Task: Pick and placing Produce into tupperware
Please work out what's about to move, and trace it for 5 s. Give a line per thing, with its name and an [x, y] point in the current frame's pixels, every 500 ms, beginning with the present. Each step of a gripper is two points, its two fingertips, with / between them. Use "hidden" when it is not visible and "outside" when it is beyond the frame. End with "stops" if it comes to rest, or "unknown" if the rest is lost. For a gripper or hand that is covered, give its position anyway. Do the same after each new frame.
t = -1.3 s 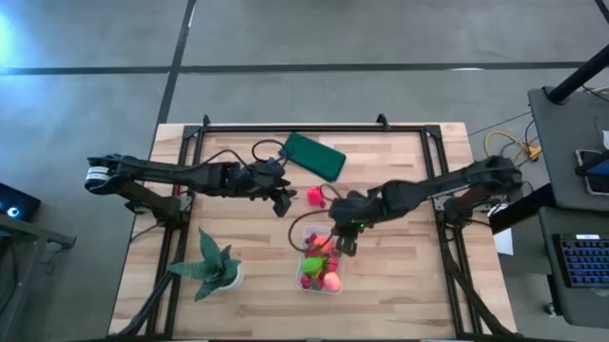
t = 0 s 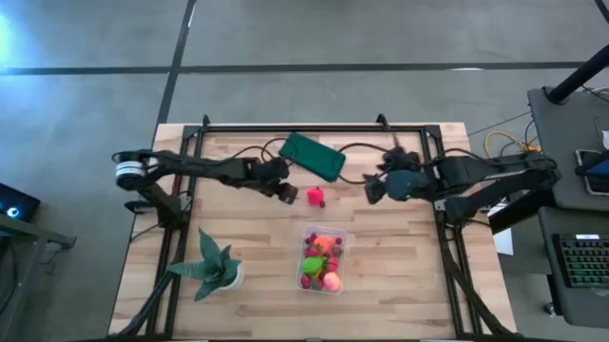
robot's left gripper: [283, 189]/[291, 193] [290, 190]/[299, 192] [289, 190]/[297, 192] [292, 190]/[296, 191] [306, 184]/[310, 186] [316, 239]/[318, 243] [316, 232]/[323, 239] [305, 210]/[314, 216] [259, 190]/[271, 193] [249, 185]/[261, 187] [249, 182]/[260, 184]
robot's right gripper: [363, 176]/[375, 168] [374, 168]/[387, 160] [373, 172]/[386, 164] [372, 172]/[385, 165] [372, 171]/[384, 165] [372, 172]/[384, 166] [371, 182]/[384, 176] [364, 200]/[374, 191] [335, 203]/[344, 193] [323, 204]/[332, 194] [318, 208]/[327, 200]

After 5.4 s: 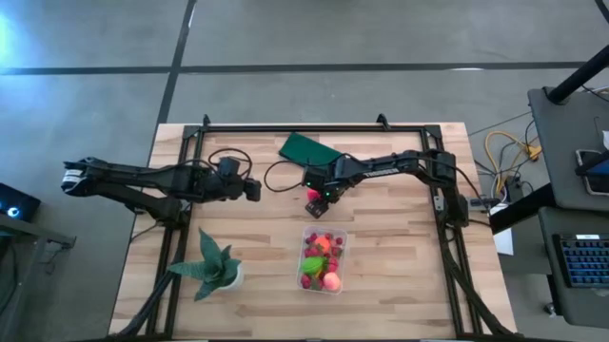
red toy pepper: [314, 195] [308, 197] [302, 199] [298, 202] stops
robot's left gripper: [249, 183]/[261, 184] [250, 183]/[261, 185] [251, 183]/[262, 185] [261, 187]/[272, 190] [281, 198]/[291, 203] [280, 204]/[291, 206] [300, 197]/[309, 202] [299, 200]/[299, 214] [295, 179]/[300, 197] [299, 190]/[297, 209] [302, 193]/[301, 212]
robot's right gripper: [320, 207]/[327, 201] [322, 207]/[326, 203] [327, 206]/[329, 204] [334, 220]/[336, 217] [331, 240]/[335, 230] [335, 208]/[345, 196] [346, 192]/[357, 180] [357, 193]/[368, 181] [374, 174]/[388, 164] stops

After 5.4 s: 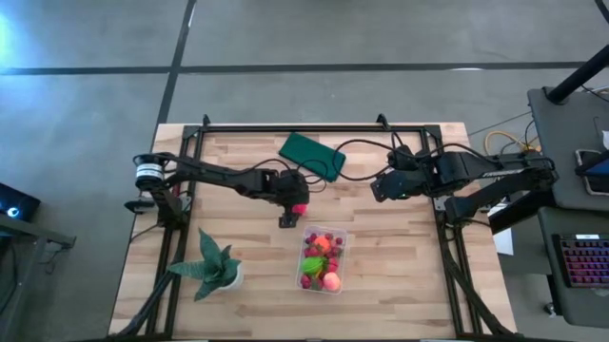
red toy pepper: [298, 207] [297, 208] [297, 208] [298, 207] [308, 199] [321, 230] [328, 245] [331, 248] stops
robot's left gripper: [302, 195]/[302, 213] [300, 198]/[299, 216] [299, 200]/[298, 217] [298, 200]/[298, 214] [308, 190]/[309, 207] [322, 219]/[324, 235] [319, 237]/[327, 250] [318, 233]/[331, 246] [317, 230]/[328, 244] [300, 220]/[298, 248] [264, 200]/[252, 224]
robot's right gripper: [377, 175]/[391, 166] [377, 174]/[391, 166] [377, 174]/[391, 166] [377, 174]/[391, 166] [377, 174]/[391, 166] [380, 176]/[394, 166] [390, 176]/[403, 165] [392, 179]/[405, 169] [398, 188]/[408, 175] [392, 194]/[395, 177] [412, 183]/[412, 170]

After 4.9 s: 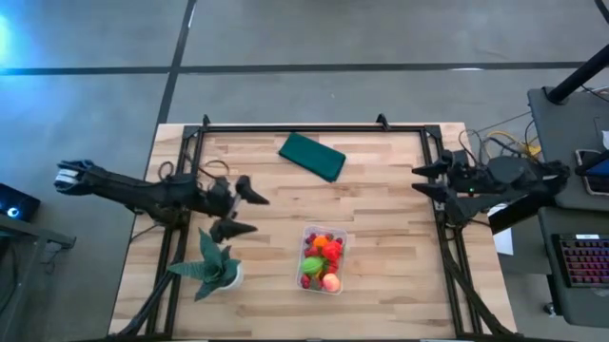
robot's left gripper: [270, 204]/[258, 228] [241, 191]/[229, 214] [238, 184]/[233, 203] [244, 193]/[241, 207] [246, 198]/[246, 213] stops
robot's right gripper: [410, 185]/[410, 172] [417, 175]/[419, 164] [415, 187]/[411, 173] [398, 203]/[392, 191] [387, 212]/[385, 198] stops

